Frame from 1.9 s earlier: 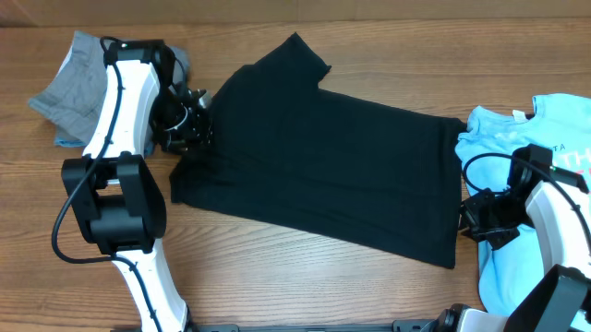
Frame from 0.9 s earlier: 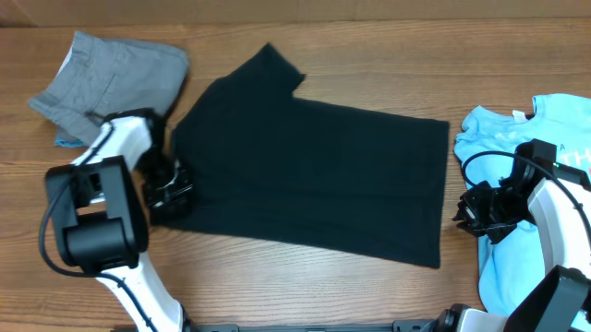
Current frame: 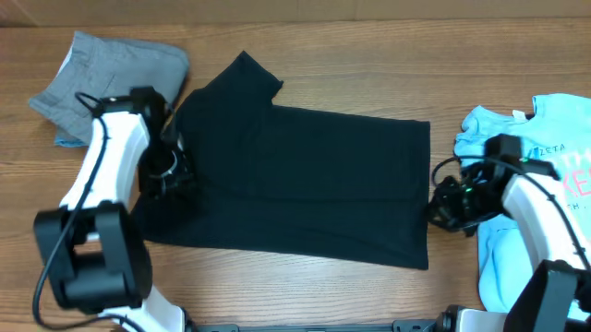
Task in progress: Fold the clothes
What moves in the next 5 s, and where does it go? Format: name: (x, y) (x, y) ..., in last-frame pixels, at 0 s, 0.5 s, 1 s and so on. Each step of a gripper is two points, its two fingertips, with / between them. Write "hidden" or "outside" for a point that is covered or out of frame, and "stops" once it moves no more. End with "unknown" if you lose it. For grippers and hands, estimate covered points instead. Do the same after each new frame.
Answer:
black t-shirt: (283, 175) (284, 177) (292, 181) (299, 186) (303, 188) stops
robot's left gripper: (174, 199)/(197, 192) (169, 186)/(193, 179) (176, 176)/(211, 165) (209, 92)/(248, 99) (234, 63)/(267, 72) (255, 66)/(281, 75) (267, 73)/(269, 74) (260, 63)/(260, 63) (256, 78)/(256, 78) (255, 82)/(256, 83) (255, 83)/(255, 83)
robot's right gripper: (421, 215)/(425, 219) (418, 253)/(418, 253) (436, 243)/(438, 247) (452, 170)/(463, 184) (451, 171)/(462, 184) (452, 181)/(463, 195) (456, 178)/(468, 191) (473, 116)/(488, 128) (448, 127)/(459, 138) (439, 126)/(454, 138) (441, 129)/(449, 135)

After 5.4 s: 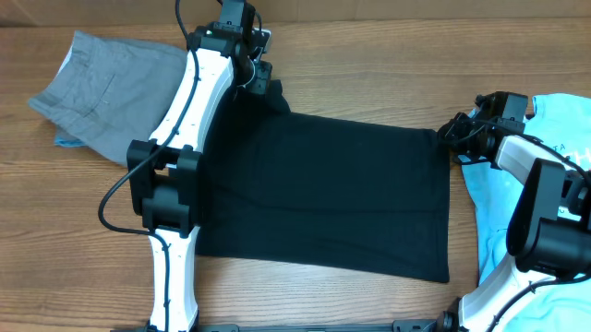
black t-shirt: (303, 188) (303, 188) (301, 195) (297, 208) (296, 214) (295, 217) stops
robot's left gripper: (254, 86)/(255, 86) (242, 83)/(242, 83) (229, 109)/(229, 109) (210, 147)/(210, 147) (205, 168)/(205, 168) (201, 190)/(204, 191) (201, 204)/(204, 204) (193, 208)/(208, 210) (177, 197)/(223, 200) (187, 162)/(235, 164) (197, 191)/(243, 198)
robot's right gripper: (441, 133)/(441, 133) (451, 128)/(451, 128) (442, 173)/(442, 173) (452, 191)/(452, 191) (455, 201)/(455, 201) (454, 223)/(454, 223) (452, 235)/(452, 235) (440, 233)/(458, 253) (443, 211)/(467, 237) (448, 179)/(473, 205) (444, 189)/(470, 215)

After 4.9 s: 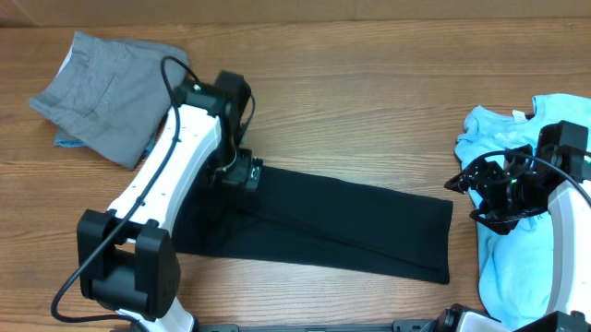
black t-shirt: (295, 219) (295, 219) (295, 219) (295, 219) (295, 219) (295, 219) (294, 219) (291, 219) (279, 218) (262, 218) (262, 218)
robot's left gripper: (199, 183)/(246, 189) (215, 206)/(253, 213) (243, 218)/(244, 218) (255, 231)/(261, 232) (229, 193)/(229, 193) (245, 238)/(245, 238) (226, 208)/(252, 211) (202, 202)/(203, 202) (184, 215)/(184, 215) (168, 218)/(168, 218) (168, 218)/(168, 218)
robot's right gripper: (445, 187)/(470, 214) (444, 189)/(469, 216) (445, 189)/(469, 214) (446, 186)/(469, 211) (447, 184)/(470, 209) (447, 183)/(471, 207) (448, 181)/(472, 206) (449, 187)/(475, 211) (448, 184)/(476, 210) (419, 217)/(445, 241) (399, 224)/(421, 241)

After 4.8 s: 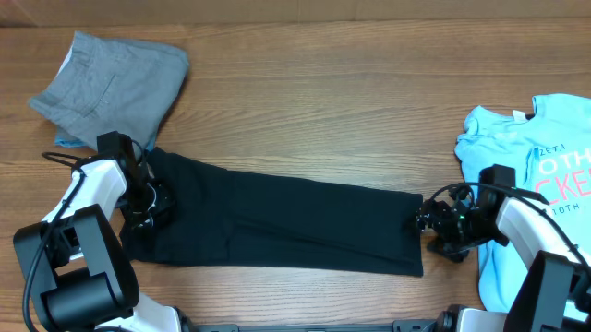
black t-shirt: (262, 218) (262, 218) (262, 218) (279, 209) (295, 208) (295, 208) (295, 208) (293, 208) (289, 207) (278, 210) (272, 210)
robot's left gripper: (168, 218)/(168, 218) (168, 218)/(168, 218) (168, 218)/(168, 218) (175, 212)/(178, 210) (165, 178)/(175, 172) (167, 177)/(178, 171) stops
robot's right gripper: (404, 226)/(427, 246) (400, 229)/(415, 240) (409, 232)/(409, 233) (436, 197)/(436, 197) (431, 180)/(461, 198) (434, 188)/(457, 205) (427, 201)/(437, 208) (442, 199)/(442, 199) (406, 176)/(406, 176) (327, 191)/(327, 191) (296, 206)/(306, 208)

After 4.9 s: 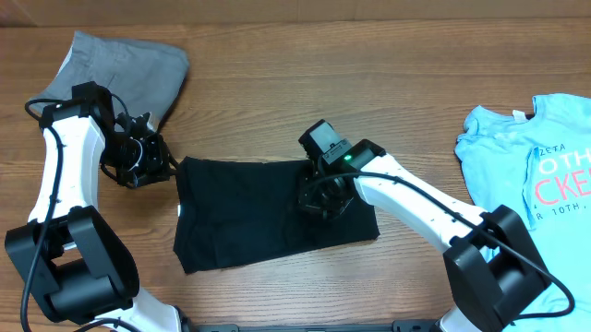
black t-shirt: (272, 210) (272, 210) (272, 210) (272, 210) (272, 210) (273, 210) (275, 211) (275, 211) (277, 217) (237, 198) (249, 196)
robot's left gripper: (170, 177)/(180, 172) (170, 179)/(181, 173) (168, 180)/(184, 173) (159, 186)/(182, 176) (164, 211)/(193, 199) (185, 217)/(202, 209) (204, 217)/(210, 214) (204, 217)/(220, 209) (212, 223)/(212, 223) (179, 186)/(179, 186) (243, 169)/(244, 169)
robot's right gripper: (301, 207)/(305, 208) (309, 200)/(324, 204) (289, 191)/(291, 191) (292, 184)/(297, 185) (304, 205)/(308, 206) (306, 212)/(310, 213) (306, 212)/(310, 213) (306, 213)/(310, 214) (310, 215)/(312, 216) (326, 198)/(328, 199) (341, 189)/(343, 189)

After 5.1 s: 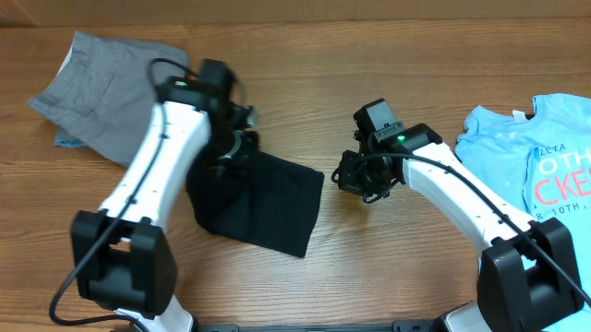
black t-shirt: (252, 196) (269, 199) (269, 199) (269, 199) (269, 199) (269, 199) (269, 199) (271, 199) (277, 200) (291, 208) (303, 215)
robot's left gripper: (251, 171)/(253, 171) (282, 189)/(299, 192) (236, 170)/(260, 172) (213, 169)/(230, 170) (197, 165)/(212, 164) (196, 163)/(211, 161) (194, 161)/(214, 159) stops
robot's right gripper: (343, 188)/(345, 189) (346, 186)/(350, 187) (323, 172)/(335, 174) (280, 174)/(293, 172) (259, 194)/(273, 188) (271, 197)/(271, 197) (267, 195)/(283, 186) (262, 187)/(268, 184) (293, 220)/(293, 220) (328, 235)/(333, 234) (349, 243)/(355, 243)

